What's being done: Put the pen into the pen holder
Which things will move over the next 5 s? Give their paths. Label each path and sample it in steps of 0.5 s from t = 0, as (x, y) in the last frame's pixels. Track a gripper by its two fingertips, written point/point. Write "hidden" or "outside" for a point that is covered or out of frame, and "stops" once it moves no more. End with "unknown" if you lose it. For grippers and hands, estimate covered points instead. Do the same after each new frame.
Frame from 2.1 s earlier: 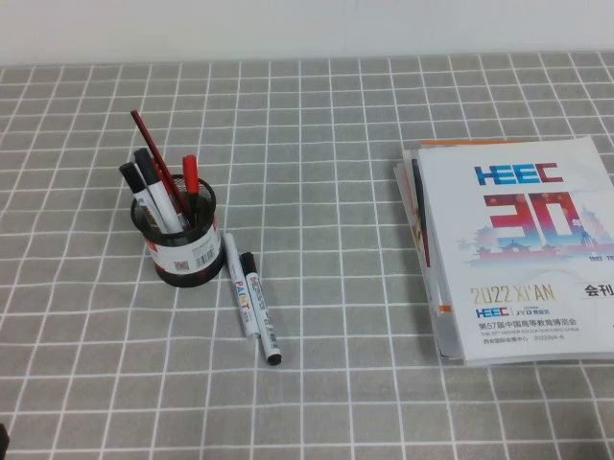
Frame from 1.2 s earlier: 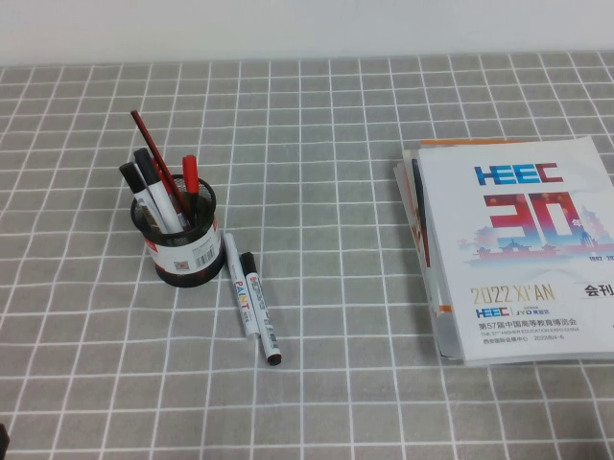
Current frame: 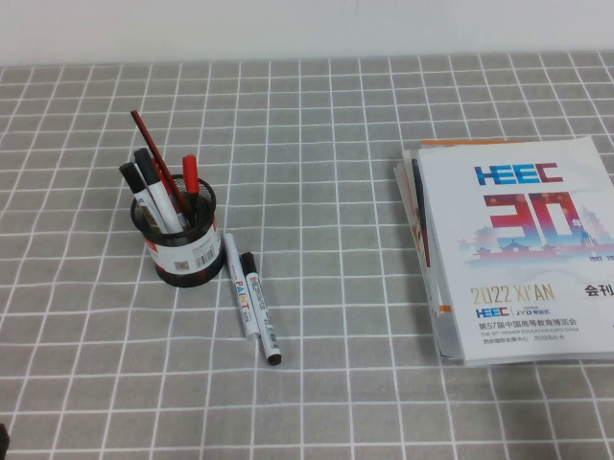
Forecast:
black-capped whiteboard marker: (261, 309) (261, 309) (261, 309) (261, 309) (261, 309) (261, 309) (261, 309) (262, 309) (268, 308) (275, 290) (248, 211)
white paint marker: (241, 286) (241, 286) (241, 286) (241, 286) (241, 286) (241, 286) (241, 286) (241, 286) (233, 287) (217, 289) (218, 289)
robot's right gripper: outside outside (584, 353)/(584, 353) (479, 271)/(479, 271) (310, 265)/(310, 265) (263, 285)/(263, 284) (260, 308)/(278, 293) (266, 321)/(288, 306) (266, 321)/(285, 310) (284, 304)/(294, 299) (313, 271)/(324, 267)

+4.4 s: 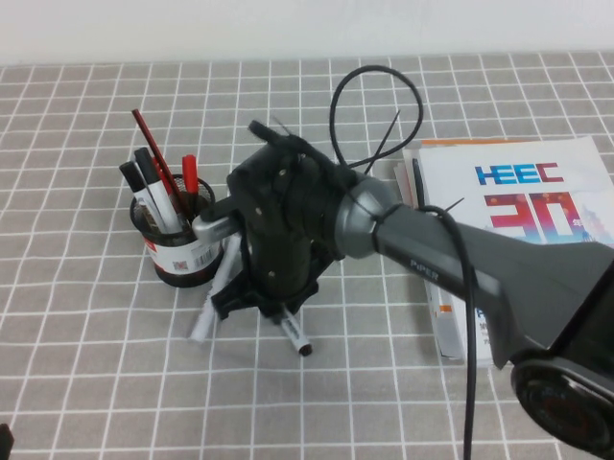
black-capped whiteboard marker: (280, 306) (253, 227) (226, 148) (179, 142) (177, 186) (178, 196) stops
robot's right gripper: (277, 312)/(286, 307) (317, 281)/(327, 278) (227, 174)/(237, 169) (163, 144)/(172, 140) (161, 154)/(190, 138) (165, 52)/(165, 52) (239, 143)/(239, 143) (513, 112)/(513, 112) outside outside outside

